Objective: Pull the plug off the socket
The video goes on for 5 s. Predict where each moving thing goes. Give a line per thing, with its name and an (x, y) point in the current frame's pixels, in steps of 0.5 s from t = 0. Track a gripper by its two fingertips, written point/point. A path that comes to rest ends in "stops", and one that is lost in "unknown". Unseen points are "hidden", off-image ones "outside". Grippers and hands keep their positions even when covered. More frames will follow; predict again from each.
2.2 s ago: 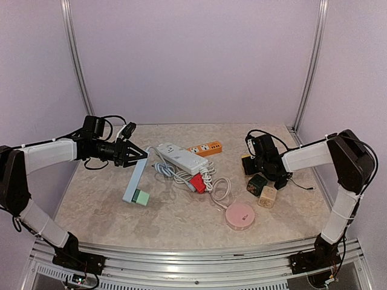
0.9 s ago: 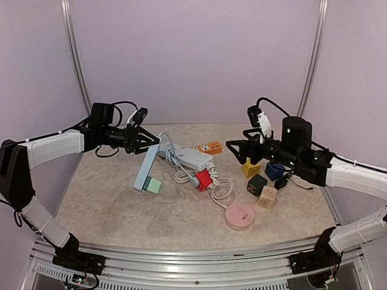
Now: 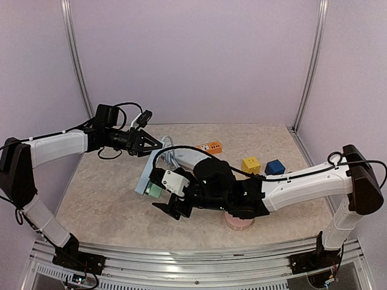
robot's right gripper: (154, 205)/(163, 180) (152, 203)/(162, 181) (152, 200)/(159, 183) (152, 199)/(158, 187) (152, 201)/(156, 189) stops

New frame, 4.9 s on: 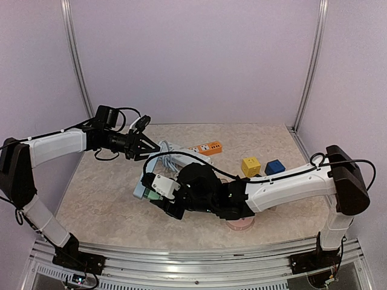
light green plug adapter: (152, 194) (152, 195) (153, 196) (154, 196) (155, 197) (155, 197) (156, 199) stops
robot's right gripper: (151, 202)/(156, 190) (151, 204)/(155, 192) (152, 204)/(156, 192) (154, 204)/(158, 192) (154, 204)/(158, 192) (155, 206)/(159, 194) (157, 207)/(160, 195) stops

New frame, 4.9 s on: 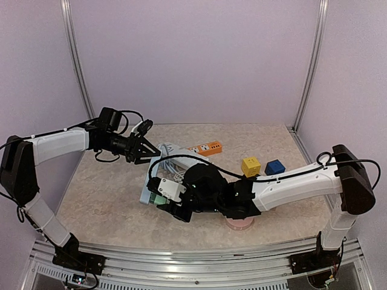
light green plug adapter: (158, 199) (158, 199) (159, 199) (160, 200) (161, 199) (162, 198) (162, 200) (164, 201) (168, 197) (165, 194) (181, 174)
robot's left gripper: (158, 158)/(159, 154) (157, 158)/(158, 154) (159, 158)/(160, 154) (159, 158)/(160, 154) (157, 157)/(158, 153) (156, 156)/(157, 151) (160, 158)/(160, 154) (160, 158)/(161, 154) (156, 155)/(157, 151) (158, 155)/(159, 152) (150, 149)/(151, 146)
robot's right gripper: (158, 208)/(162, 196) (158, 208)/(162, 196) (158, 208)/(161, 196) (160, 208)/(163, 195) (161, 207)/(165, 195) (162, 206)/(166, 194) (163, 208)/(166, 196) (164, 208)/(167, 195) (169, 205)/(173, 192) (165, 202)/(169, 189) (178, 184)/(185, 172)

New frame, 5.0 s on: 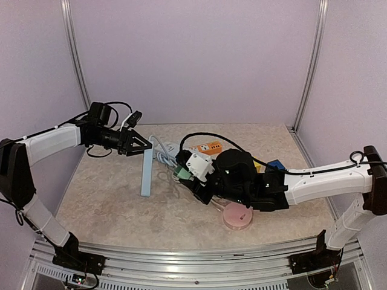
light blue power strip: (147, 170) (144, 169) (141, 168) (139, 170) (138, 176) (129, 191) (126, 199) (124, 207) stops
light green plug adapter: (183, 173) hidden hidden hidden hidden hidden (242, 176) (242, 176) hidden hidden (242, 176)
white power strip: (184, 156) (180, 155) (176, 154) (173, 153) (173, 153) (171, 154) (170, 154) (169, 155) (169, 155) (168, 154) (176, 152)
white round plug: hidden hidden hidden (191, 184) (192, 184) (189, 185) (186, 186) (183, 187) hidden hidden (200, 181)
pink round socket: (238, 216) (230, 217) (222, 218) (218, 218) (218, 219) (218, 219) (218, 219) (218, 219) (218, 219) (218, 219) (222, 222)
robot's left gripper: (149, 149)/(151, 146) (143, 145)/(146, 142) (138, 146)/(141, 142) (138, 150)/(142, 145) (136, 161)/(142, 157) (130, 170)/(143, 165) (113, 148)/(130, 143) (113, 129)/(128, 124) (117, 129)/(131, 125) (122, 131)/(137, 128) (144, 139)/(153, 143)
robot's right gripper: (181, 180)/(188, 169) (224, 157)/(234, 153) (228, 170)/(237, 166) (236, 173)/(244, 170) (236, 178)/(248, 173) (234, 174)/(252, 168) (223, 159)/(241, 153) (183, 174)/(200, 166) (175, 180)/(191, 172) (181, 178)/(183, 177) (192, 171)/(195, 170)

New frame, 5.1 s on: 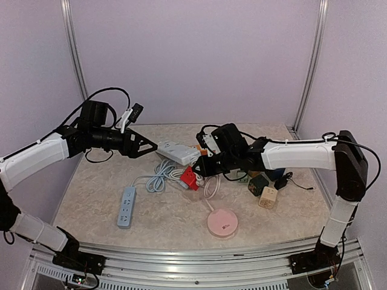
light blue power strip: (126, 207) (133, 209) stops
white power strip: (177, 152) (188, 154) (194, 154) (195, 154) (195, 154) (194, 154) (194, 154) (191, 155) (188, 157) (184, 156) (184, 156)
red cube socket: (192, 178) (204, 177) (209, 179) (210, 179) (210, 179) (210, 179) (209, 179) (207, 183) (205, 186) (201, 184) (201, 185)
white round plug: (200, 181) (211, 179) (215, 180) (216, 180) (215, 179) (215, 179) (214, 180) (213, 182) (211, 185) (207, 183) (207, 183)
pink round socket: (223, 223) (232, 232) (234, 236) (234, 236) (234, 236) (234, 236) (234, 237) (232, 239) (230, 242) (226, 240) (226, 240)
robot's left gripper: (148, 142)/(157, 147) (170, 156)/(176, 170) (192, 165)/(202, 168) (192, 179)/(204, 178) (192, 177)/(205, 179) (196, 173)/(207, 175) (196, 173)/(208, 176) (199, 176)/(209, 178) (196, 183)/(206, 184) (192, 181)/(201, 180) (191, 182)/(200, 180)
robot's right gripper: (193, 169)/(196, 169) (202, 159)/(204, 159) (207, 160)/(210, 159) (207, 159)/(210, 158) (206, 159)/(209, 158) (206, 158)/(209, 158) (206, 158)/(209, 158) (206, 159)/(209, 158) (206, 151)/(220, 147) (202, 161)/(213, 155) (192, 169)/(202, 166)

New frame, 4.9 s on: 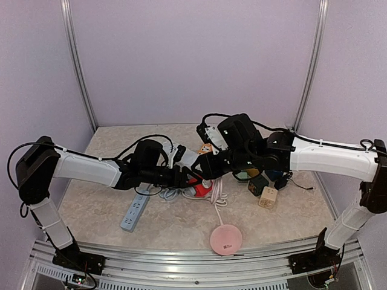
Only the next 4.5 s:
pink round socket: (226, 240) (224, 241) (220, 242) (217, 243) stops
robot's right gripper: (192, 169)/(202, 165) (197, 173)/(207, 170) (200, 179)/(207, 176) (202, 181)/(206, 179) (202, 180)/(205, 179) (202, 179)/(205, 178) (199, 180)/(203, 178) (201, 178)/(205, 176) (202, 177)/(206, 176) (200, 175)/(208, 172)

